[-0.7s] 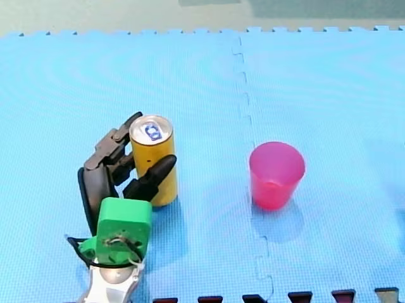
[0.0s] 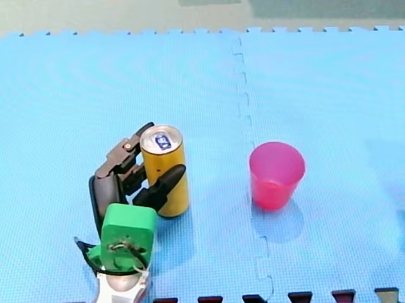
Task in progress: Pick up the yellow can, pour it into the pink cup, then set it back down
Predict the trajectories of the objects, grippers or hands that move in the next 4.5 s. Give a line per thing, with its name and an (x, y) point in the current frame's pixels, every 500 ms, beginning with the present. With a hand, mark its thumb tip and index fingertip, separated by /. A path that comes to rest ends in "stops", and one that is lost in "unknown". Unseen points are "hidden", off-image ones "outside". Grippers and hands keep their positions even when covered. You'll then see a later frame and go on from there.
robot hand: (183, 167)/(152, 124) (184, 169)/(153, 126) (186, 169)/(151, 124) (194, 174)/(146, 119) (202, 181)/(145, 115) (201, 182)/(142, 113) (194, 177)/(134, 112) (167, 178)/(106, 111) (163, 186)/(106, 116) (165, 193)/(114, 119)

